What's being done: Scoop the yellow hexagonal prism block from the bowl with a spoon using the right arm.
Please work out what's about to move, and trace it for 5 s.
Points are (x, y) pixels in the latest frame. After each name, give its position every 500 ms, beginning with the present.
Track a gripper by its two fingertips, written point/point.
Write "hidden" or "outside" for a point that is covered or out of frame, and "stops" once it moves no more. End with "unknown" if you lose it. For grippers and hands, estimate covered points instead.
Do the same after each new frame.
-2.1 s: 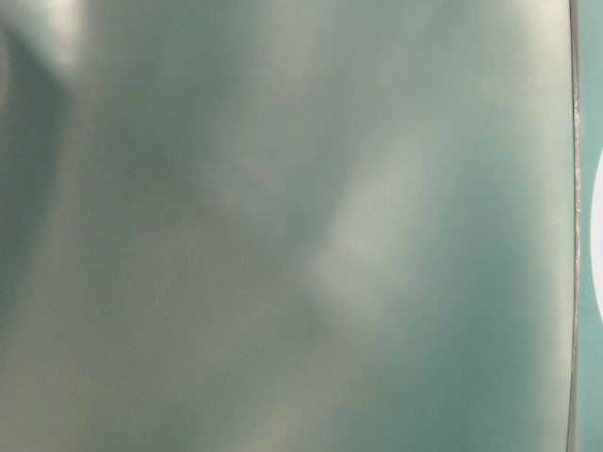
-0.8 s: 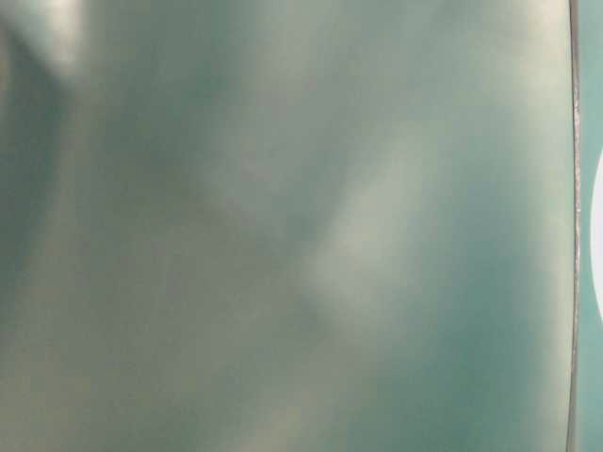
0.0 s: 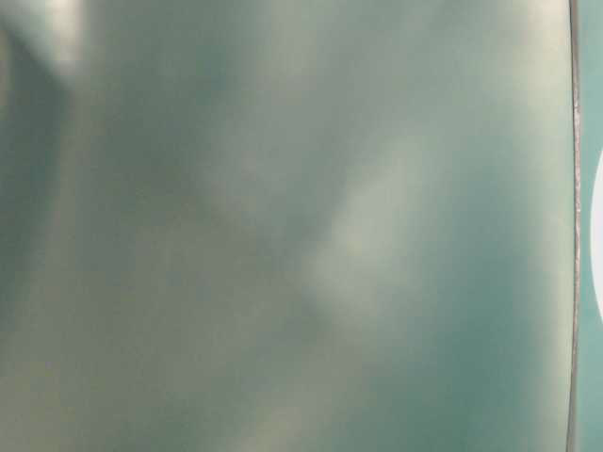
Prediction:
red spoon: hidden hidden hidden hidden hidden hidden hidden (571, 127) (574, 106) (578, 79) (581, 95)
robot's right gripper: outside outside outside outside outside outside (515, 9)/(517, 30) (501, 73)/(505, 77) (560, 116)/(555, 117) outside outside

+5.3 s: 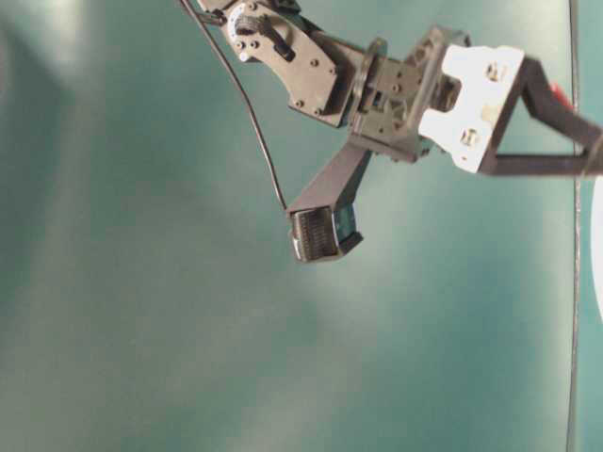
red spoon: (582, 121) (577, 136) (571, 120) (565, 104) (573, 99) (574, 103) (571, 125) (570, 159) (573, 195) (569, 225) (506, 225)
robot's right gripper: outside outside/(598, 203) (515, 209)/(513, 201) (546, 107)/(544, 102) (562, 98)/(557, 95) outside/(593, 103) outside/(599, 156) outside/(591, 194) (586, 248)/(575, 235) (557, 253)/(549, 240) (456, 238)/(458, 227)

